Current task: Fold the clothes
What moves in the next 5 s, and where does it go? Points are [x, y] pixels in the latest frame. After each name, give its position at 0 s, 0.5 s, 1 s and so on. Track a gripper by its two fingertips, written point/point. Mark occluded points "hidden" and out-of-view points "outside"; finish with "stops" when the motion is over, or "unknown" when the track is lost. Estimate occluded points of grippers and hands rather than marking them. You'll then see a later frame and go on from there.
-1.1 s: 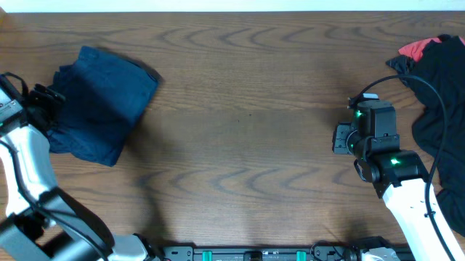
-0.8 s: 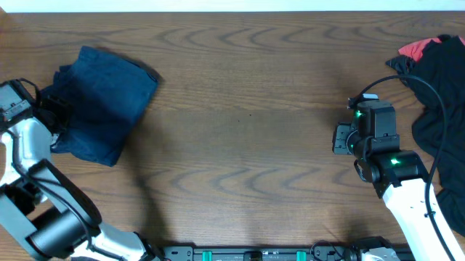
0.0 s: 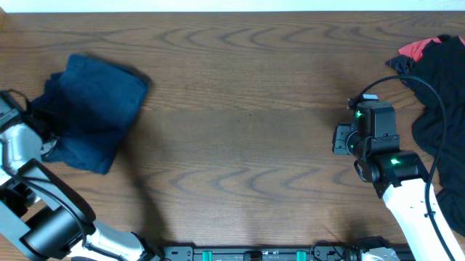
robot's left gripper: [51, 122]/[51, 121] [42, 150]/[52, 117] [42, 105]/[62, 74] [153, 104]/[187, 97] [165, 111]/[204, 115] [158, 135]/[197, 140] [162, 134]/[200, 139] [165, 137]/[202, 141] stops
robot's right gripper: [340, 128]/[354, 129] [334, 129]/[359, 130] [325, 120]/[363, 122] [326, 95]/[364, 97] [331, 114]/[369, 121] [338, 132]/[377, 140] [335, 147]/[373, 153] [335, 153]/[373, 160] [333, 146]/[373, 141] [332, 145]/[374, 136] [328, 150]/[368, 142]

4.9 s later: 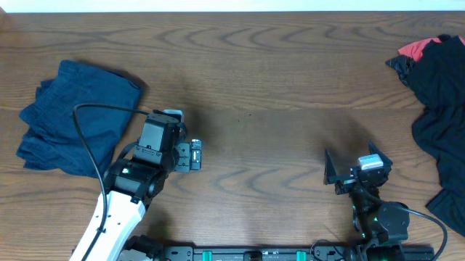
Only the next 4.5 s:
robot's left gripper: [166, 137]/[203, 142] [166, 137]/[203, 142] [165, 140]/[202, 145] [143, 152]/[180, 152] [144, 142]/[181, 147] [140, 141]/[179, 148] stops

